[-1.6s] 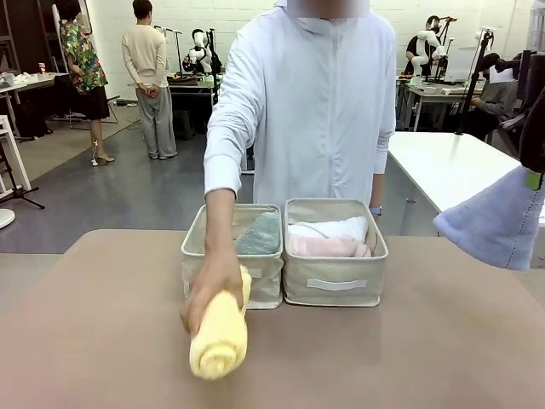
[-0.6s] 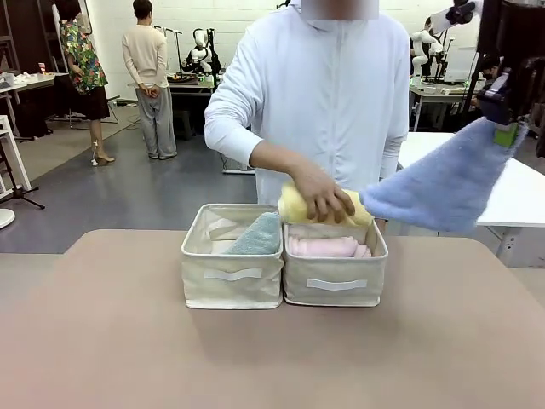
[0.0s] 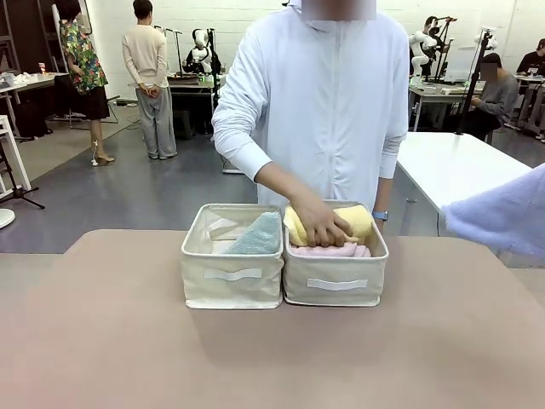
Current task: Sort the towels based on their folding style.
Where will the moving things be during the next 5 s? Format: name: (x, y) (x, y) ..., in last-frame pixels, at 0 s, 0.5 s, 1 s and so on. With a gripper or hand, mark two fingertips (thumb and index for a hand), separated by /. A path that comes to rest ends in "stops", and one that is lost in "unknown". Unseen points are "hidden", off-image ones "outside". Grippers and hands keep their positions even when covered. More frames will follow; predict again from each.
blue triangular folded towel: (513, 214) (498, 207) (474, 197) (424, 176) (419, 174) (376, 159) (312, 143) (277, 153) (267, 155) (258, 166) (244, 178)
hand on the left: (352, 234)/(341, 245) (308, 226)/(299, 238) (272, 219)/(266, 233) outside outside outside outside outside outside outside outside
robot's right gripper: outside outside (529, 150)/(523, 154) (470, 126)/(465, 129) (466, 126)/(461, 130) (414, 111)/(410, 114) (343, 88)/(340, 90) (300, 112)/(297, 115) (297, 114)/(294, 117) (287, 127)/(284, 129) (273, 142)/(270, 144)

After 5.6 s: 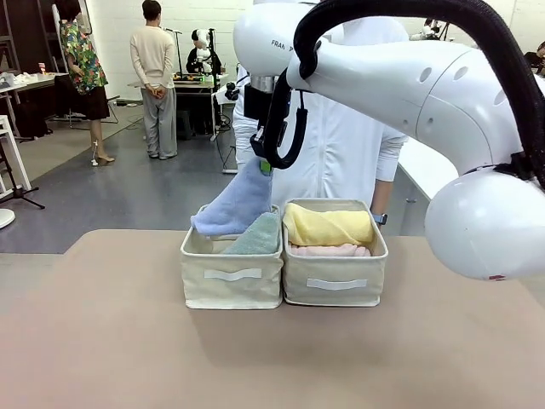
blue triangular folded towel: (238, 204) (239, 210) (240, 215) (241, 221) (242, 223) (243, 228) (243, 234) stops
robot's right gripper: (268, 167)/(266, 169) (270, 181)/(268, 183) (275, 190)/(273, 192) (268, 188)/(267, 189) (268, 189)/(266, 191) (271, 195)/(270, 197) (271, 213)/(270, 215) (274, 210)/(270, 217) (274, 211)/(269, 218) (277, 198)/(269, 209) (307, 181)/(297, 188)

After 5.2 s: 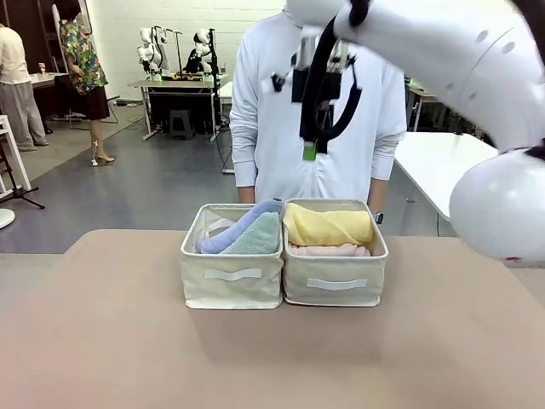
robot's right gripper: (322, 154)/(309, 161) (374, 121)/(351, 132) (425, 148)/(397, 167) (487, 229)/(461, 251) (485, 238)/(461, 260) (488, 236)/(464, 258) outside outside outside outside outside

